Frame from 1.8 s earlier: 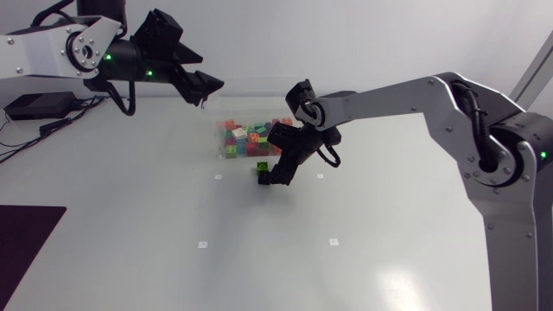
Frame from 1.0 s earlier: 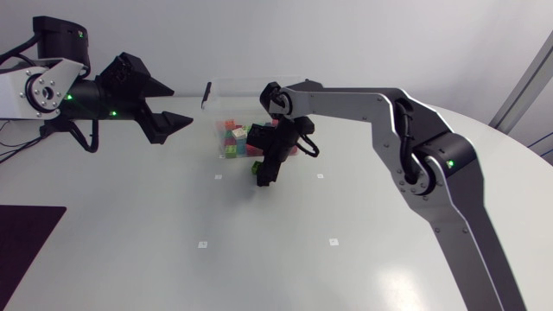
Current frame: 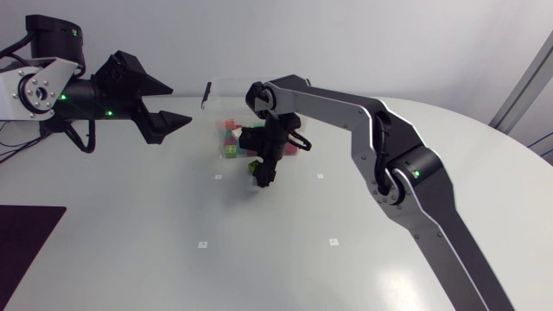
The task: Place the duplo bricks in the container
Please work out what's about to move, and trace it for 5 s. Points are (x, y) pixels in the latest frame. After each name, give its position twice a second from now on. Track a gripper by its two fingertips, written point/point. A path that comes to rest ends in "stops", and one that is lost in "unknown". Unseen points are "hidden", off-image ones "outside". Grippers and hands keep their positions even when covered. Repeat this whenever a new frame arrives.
lime green duplo brick: (256, 168) (256, 168) (256, 168) (256, 168) (256, 168) (256, 168) (256, 167) (257, 167) (257, 167) (258, 161) (250, 109)
robot's left gripper: (175, 94)/(193, 125) (173, 92)/(192, 123) (182, 106)/(200, 137) (217, 148)/(231, 179) (239, 162)/(254, 187) (241, 157)/(258, 179) (247, 155)/(264, 176) (249, 159)/(265, 176) (253, 168)/(261, 177) (254, 163)/(260, 170) (244, 115)/(251, 121)
robot's right gripper: (262, 191)/(268, 175) (263, 191)/(265, 184) (261, 180)/(265, 172) (266, 134)/(271, 126) (277, 93)/(284, 87) (277, 84)/(285, 79) (268, 88)/(286, 77) (274, 81)/(299, 67) (286, 90)/(312, 72) (303, 120)/(329, 101) (309, 158)/(332, 137)

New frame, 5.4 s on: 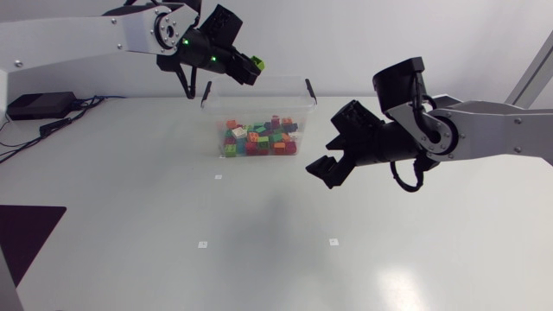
lime green duplo brick: (256, 65) (258, 92) (271, 119) (276, 130) stops
robot's left gripper: (252, 70)/(260, 76) (255, 87)/(268, 95) (250, 76)/(272, 89) (231, 55)/(257, 72) (177, 66)/(207, 83) (136, 84)/(172, 102) (102, 101)/(144, 118) (74, 128)/(121, 140) (56, 152)/(106, 158) (57, 170)/(108, 175) (68, 188)/(117, 192)
robot's right gripper: (305, 174)/(327, 151) (307, 180)/(328, 157) (308, 176)/(330, 151) (327, 163)/(352, 138) (358, 150)/(390, 129) (387, 146)/(427, 129) (417, 153)/(463, 138) (433, 168)/(485, 153) (445, 183)/(502, 169) (442, 189)/(498, 179) (434, 192)/(484, 190)

